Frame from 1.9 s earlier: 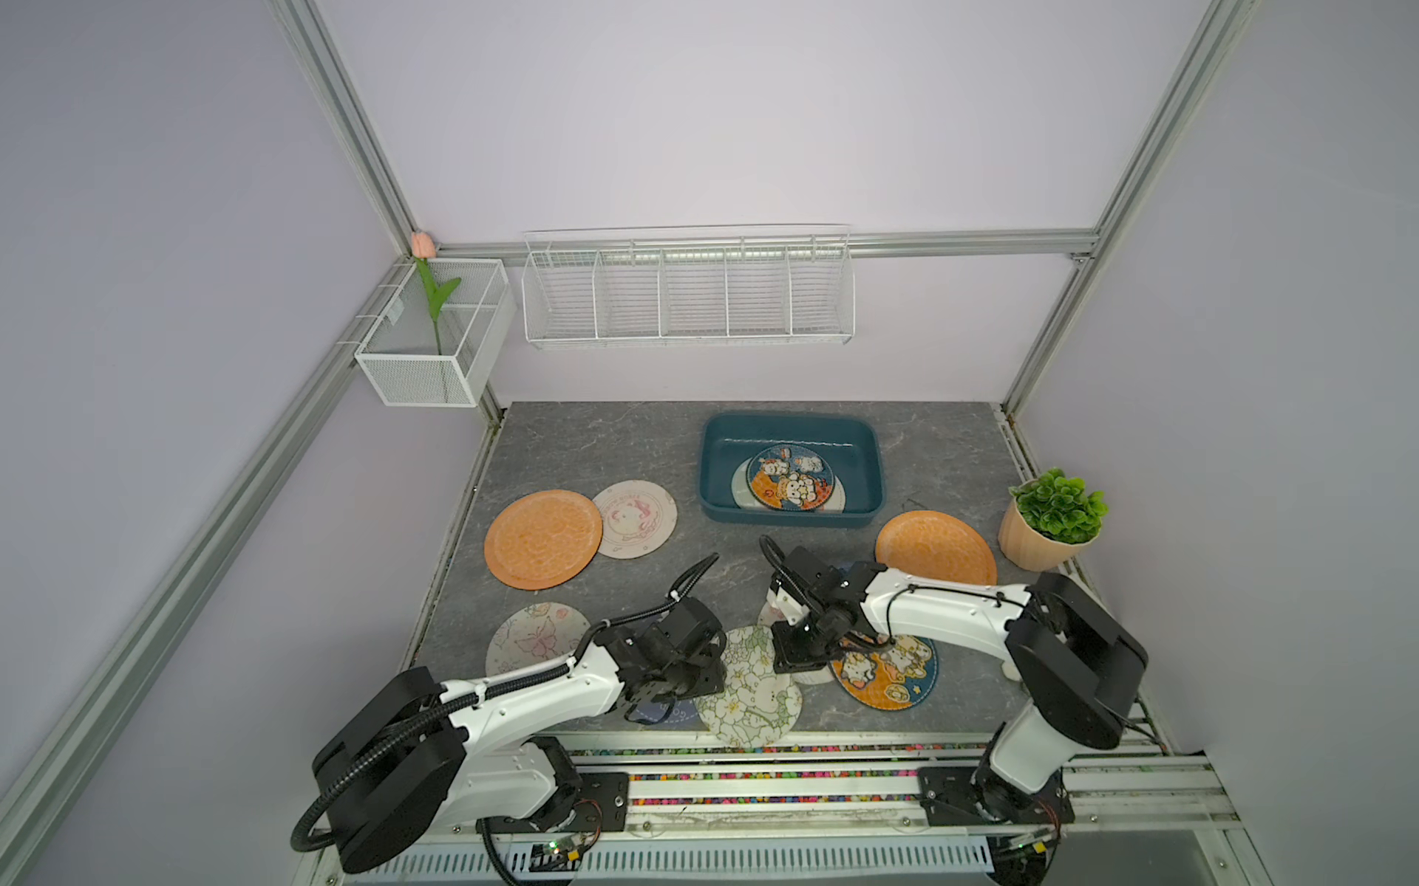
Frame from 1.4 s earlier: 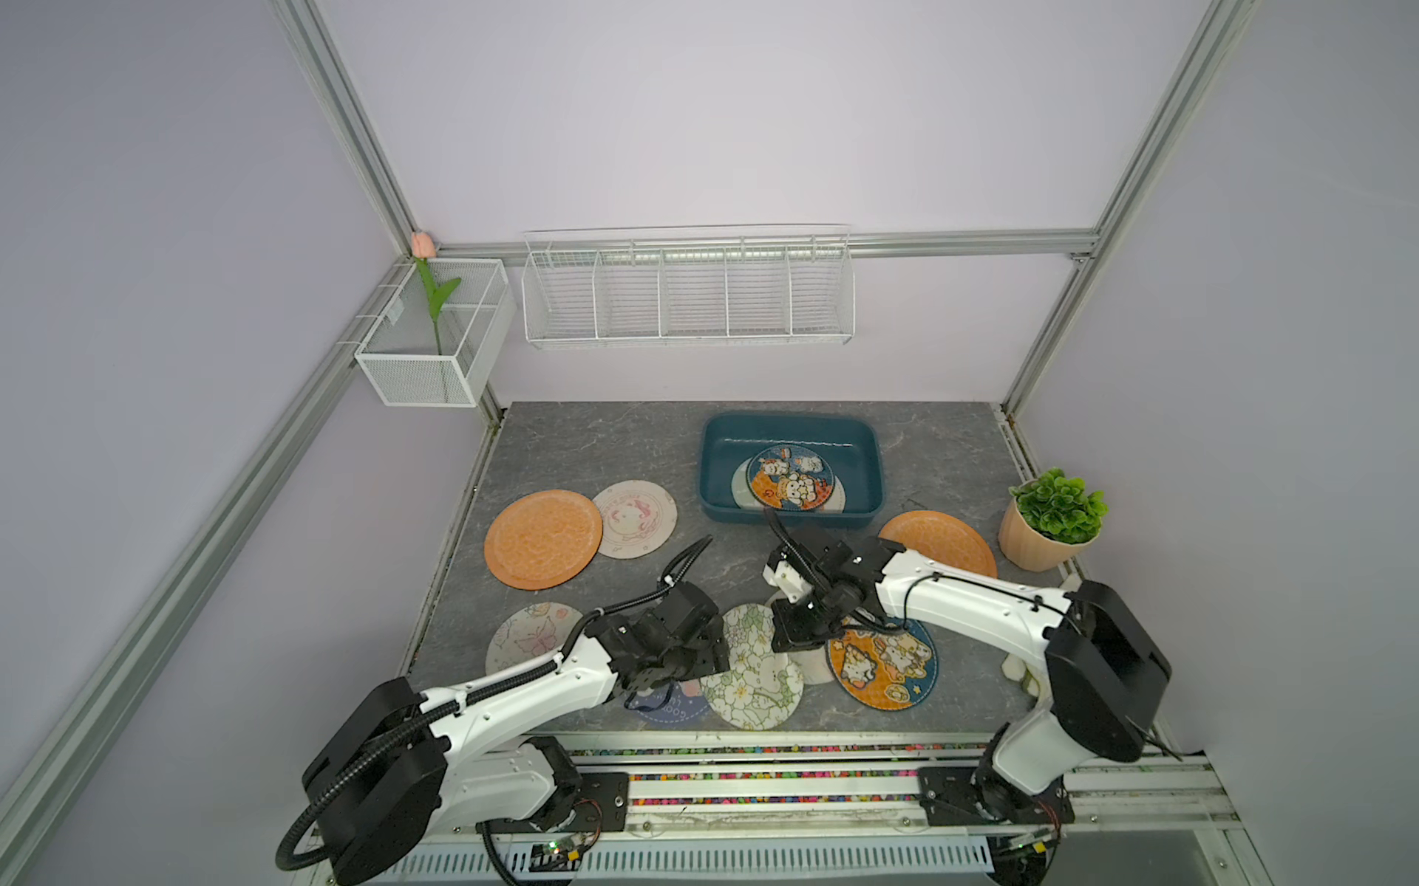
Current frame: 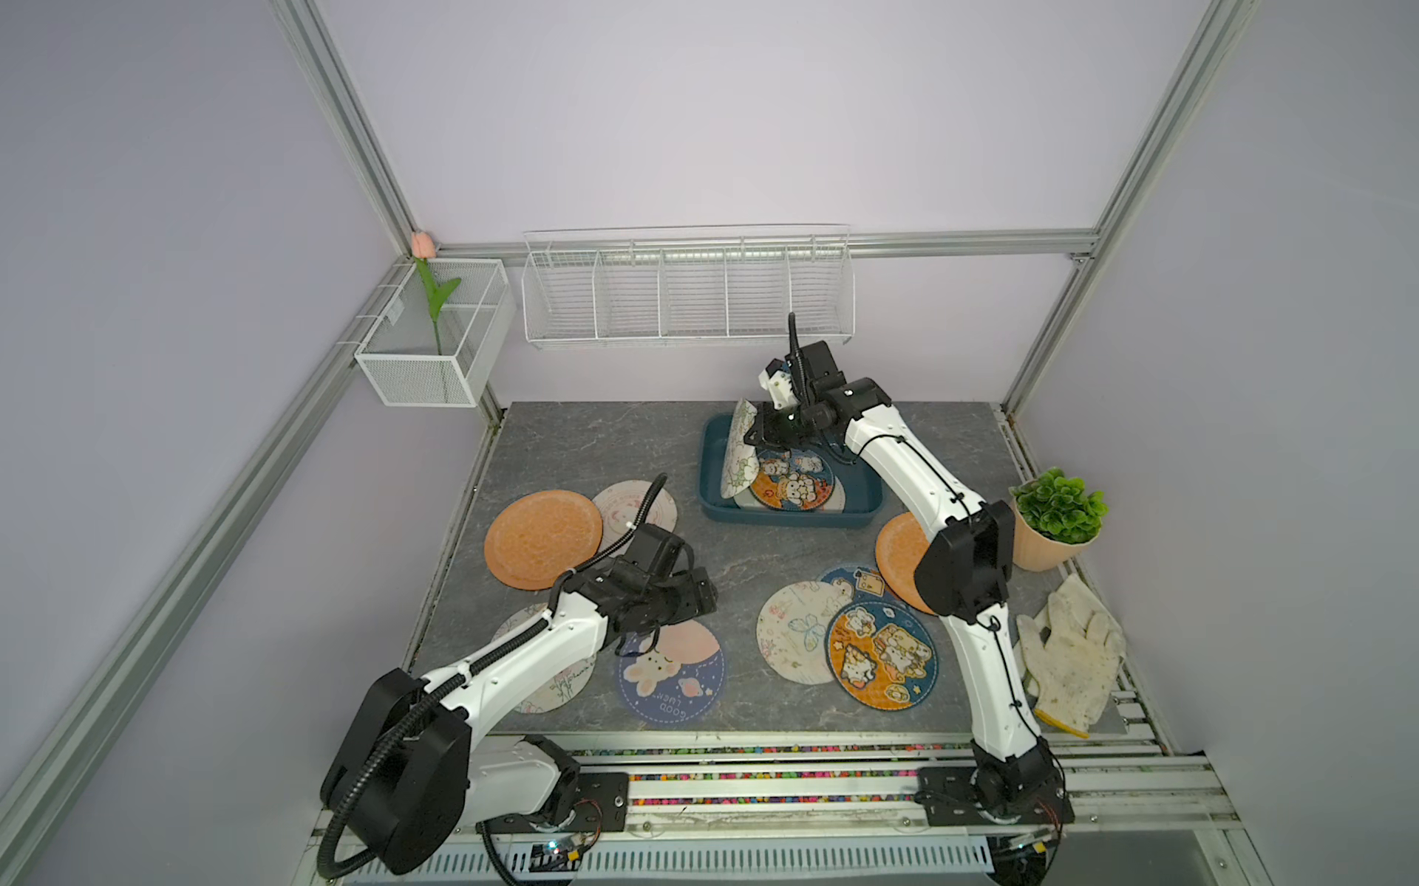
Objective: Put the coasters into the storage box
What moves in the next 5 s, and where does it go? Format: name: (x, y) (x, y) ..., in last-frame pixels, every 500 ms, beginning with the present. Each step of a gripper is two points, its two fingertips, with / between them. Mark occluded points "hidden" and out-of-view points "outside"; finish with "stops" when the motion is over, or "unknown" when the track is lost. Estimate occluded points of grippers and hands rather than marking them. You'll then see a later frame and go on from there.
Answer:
green floral coaster: (738, 452) (769, 474) (780, 481) stops
robot's left gripper: (669, 611)/(714, 595) (676, 603)/(722, 589) (681, 604)/(726, 591) (696, 595)/(738, 582) (744, 591)/(783, 585) (792, 610)/(826, 610) (820, 622)/(848, 625) (823, 629)/(844, 632) stops
robot's right gripper: (746, 439)/(748, 440) (787, 462)/(804, 463) (789, 481)/(825, 483) (805, 499)/(847, 505) (843, 573)/(887, 584) (894, 640)/(943, 668) (909, 661)/(955, 694) (910, 663)/(949, 691) (908, 660)/(942, 684) (908, 659)/(936, 678) (903, 654)/(926, 670)

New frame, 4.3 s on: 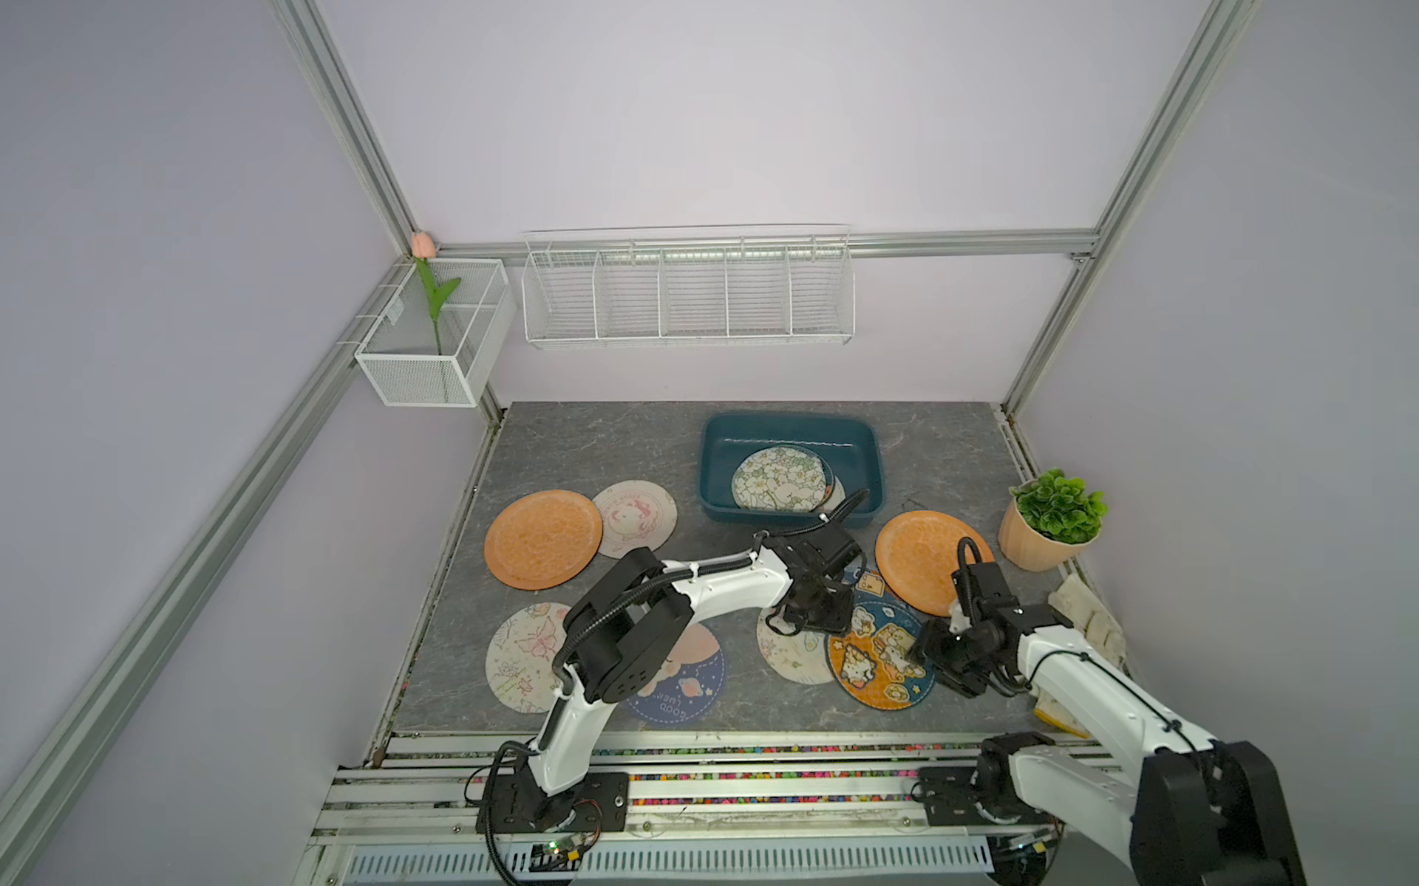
orange and blue cartoon coaster: (882, 656) (876, 651) (871, 645) (850, 588) (833, 503) (819, 466) (803, 465) (784, 475) stops
robot's left gripper: (830, 628)/(851, 632) (831, 629)/(852, 632) (841, 632)/(843, 632) (829, 571)/(830, 571) (836, 486)/(838, 486) (833, 449)/(834, 449) (787, 453)/(788, 453) (732, 467)/(765, 466) (724, 465)/(762, 463) (732, 557)/(770, 554) (745, 610)/(776, 605)
robot's right gripper: (907, 658)/(937, 679) (905, 656)/(929, 672) (898, 649)/(926, 669) (892, 631)/(932, 655) (885, 613)/(924, 637) (871, 608)/(911, 630) (873, 602)/(914, 624) (872, 602)/(913, 625) (863, 595)/(905, 614) (851, 594)/(890, 606) (839, 608)/(878, 616)

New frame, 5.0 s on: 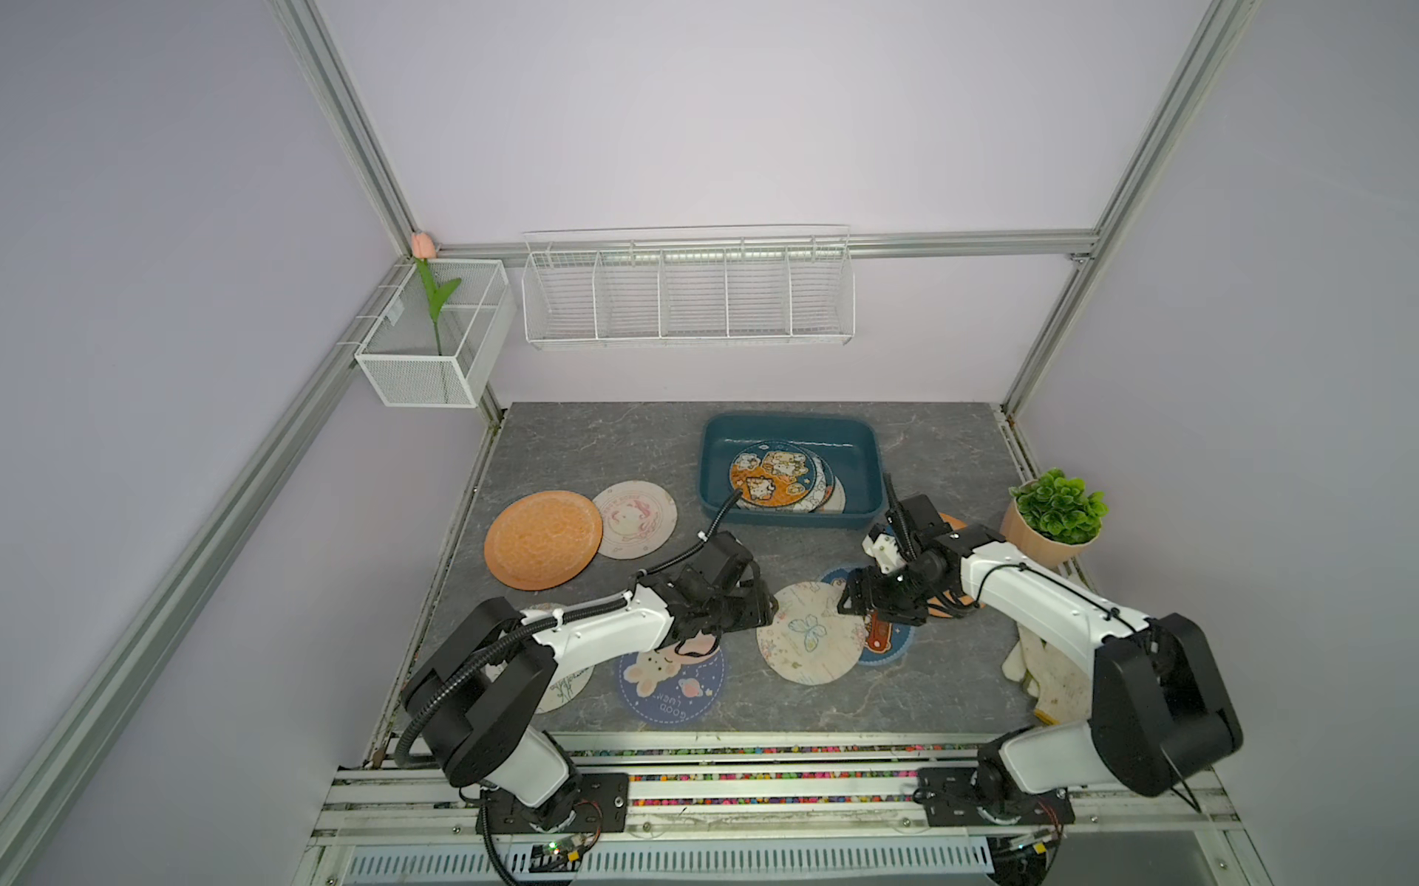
cream patterned coaster: (809, 631) (811, 631) (812, 631) (812, 631) (814, 631) (809, 631) (810, 619) (805, 557) (774, 491) (751, 455) (756, 467)
robot's left gripper: (745, 612)/(776, 606) (758, 630)/(783, 623) (758, 635)/(783, 629) (756, 638)/(781, 633) (761, 635)/(786, 631) (763, 635)/(788, 630) (756, 627)/(786, 621) (732, 597)/(767, 587) (713, 594)/(748, 581) (699, 599)/(734, 585) (693, 599)/(729, 585)
robot's right gripper: (839, 610)/(877, 617) (842, 625)/(878, 631) (839, 627)/(874, 632) (837, 629)/(871, 633) (833, 628)/(865, 631) (839, 631)/(848, 632) (838, 617)/(840, 617) (820, 550)/(822, 551) (784, 491)/(786, 491) (748, 447)/(750, 447) (773, 466)/(775, 466)

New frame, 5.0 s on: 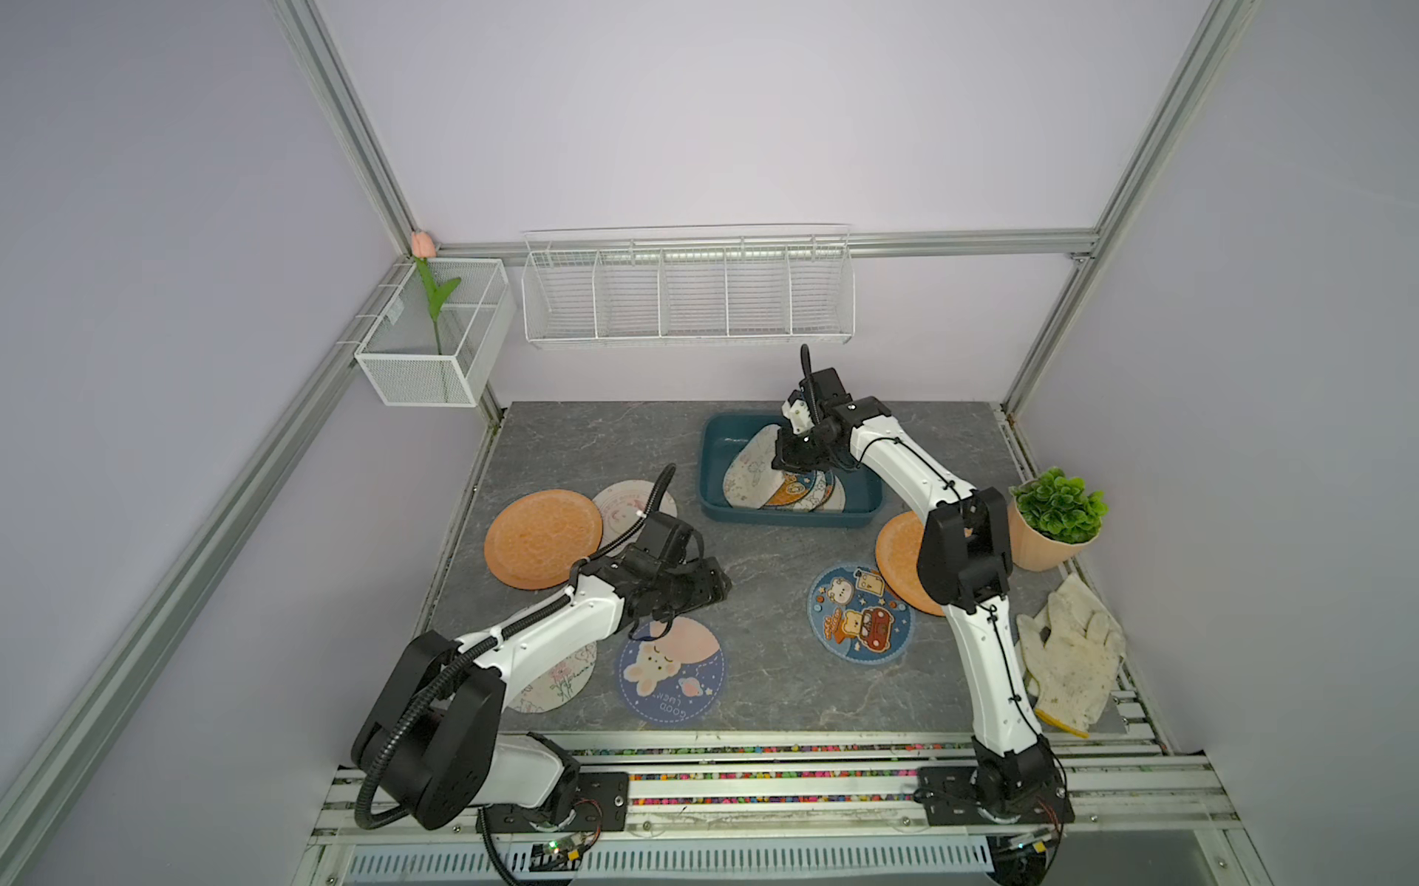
blue bear cartoon coaster: (858, 614) (858, 614) (858, 614) (858, 614) (858, 614) (858, 614) (856, 613) (827, 604) (799, 598) (786, 596) (780, 596)
robot's left gripper: (693, 599)/(729, 585) (692, 601)/(729, 586) (694, 596)/(732, 581) (699, 589)/(738, 575) (706, 582)/(747, 567) (706, 582)/(748, 568) (705, 582)/(748, 567) (705, 582)/(748, 567) (709, 586)/(753, 573) (721, 602)/(759, 594) (723, 599)/(753, 593)
robot's right gripper: (773, 466)/(775, 466) (778, 471)/(816, 474) (790, 488)/(833, 492) (831, 556)/(878, 563) (865, 625)/(913, 638) (871, 617)/(918, 631) (866, 612)/(912, 625) (841, 602)/(886, 611) (800, 594)/(843, 599) stops

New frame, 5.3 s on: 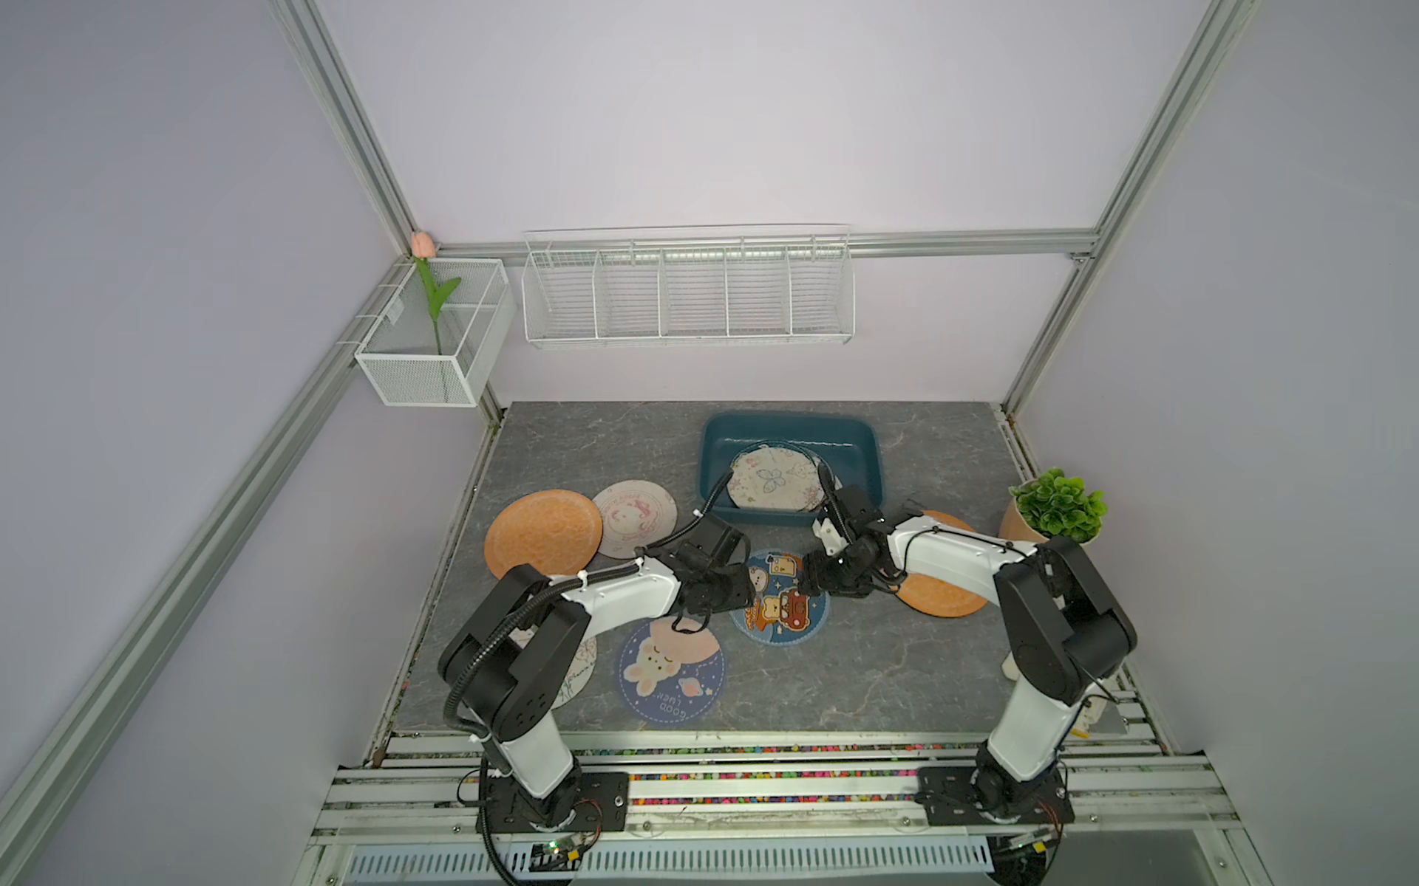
blue bear cartoon coaster: (780, 596) (772, 598) (772, 598) (772, 598) (770, 598) (771, 593) (781, 555) (772, 482) (760, 453) (770, 468) (774, 474)
robot's left gripper: (727, 598)/(754, 593) (729, 598)/(755, 593) (724, 600)/(753, 595) (712, 600)/(746, 594) (718, 597)/(750, 591) (719, 597)/(753, 590) (715, 585)/(752, 576) (702, 579)/(740, 566) (694, 581)/(733, 567) stops
robot's right gripper: (799, 591)/(829, 593) (806, 592)/(821, 593) (805, 592)/(819, 593) (803, 592)/(819, 593) (802, 591)/(813, 592) (806, 592)/(808, 592) (798, 545)/(800, 545) (783, 457)/(785, 457) (762, 437)/(764, 438) (797, 461)/(827, 469) (810, 461)/(856, 469)

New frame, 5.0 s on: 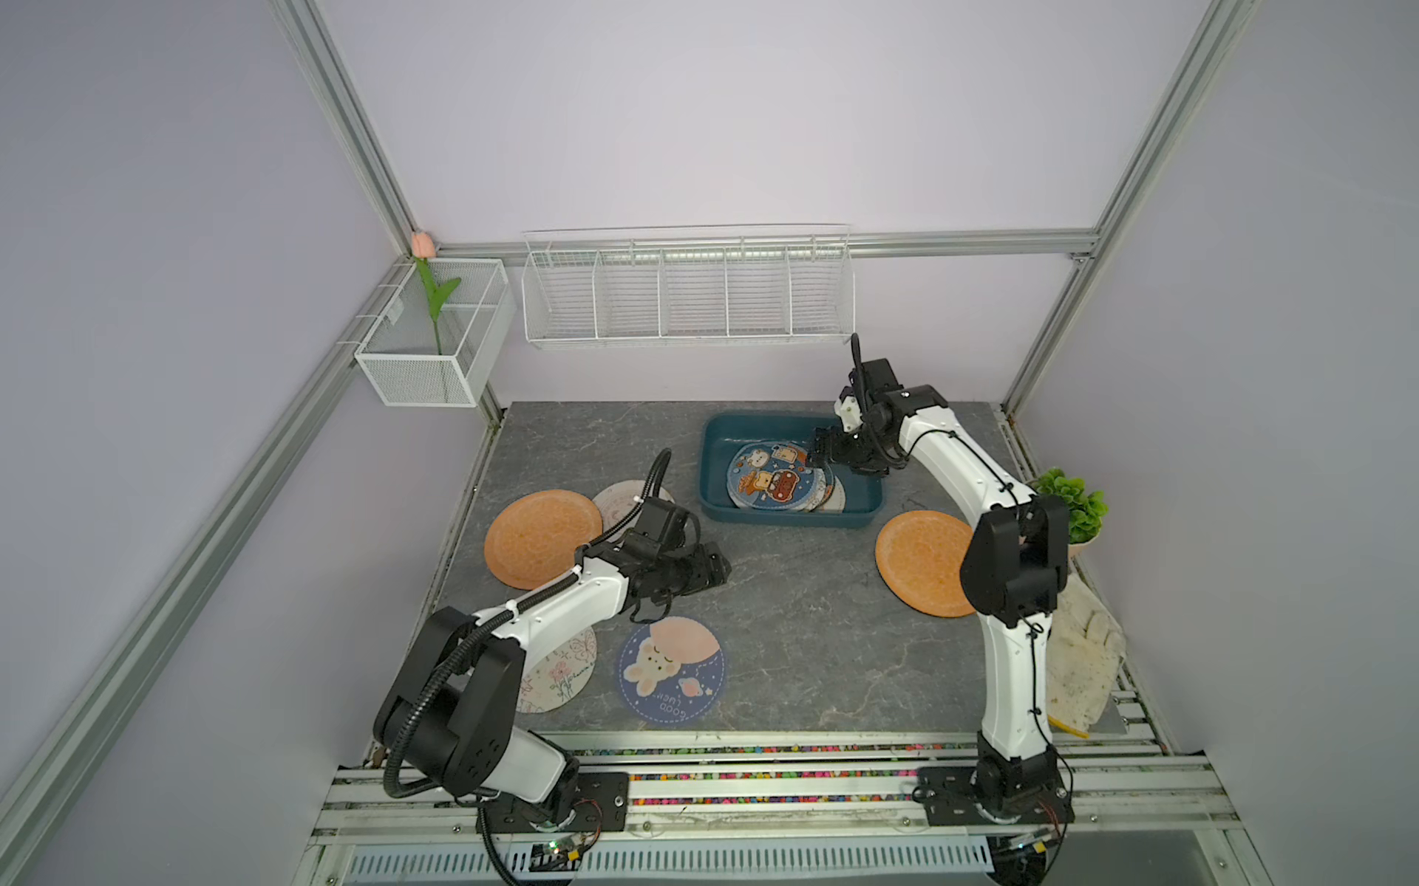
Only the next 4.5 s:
plain orange coaster: (936, 563) (936, 563) (936, 563) (936, 563) (932, 572) (916, 601) (905, 620) (905, 620) (900, 620) (843, 611)
robot's right gripper: (808, 463)/(853, 471) (877, 477)/(922, 488) (901, 490)/(943, 502) (914, 497)/(951, 507) (917, 508)/(951, 517) (898, 539)/(931, 551) (900, 548)/(947, 565) (934, 585)/(978, 614) (927, 590)/(966, 624) (865, 592)/(907, 621)

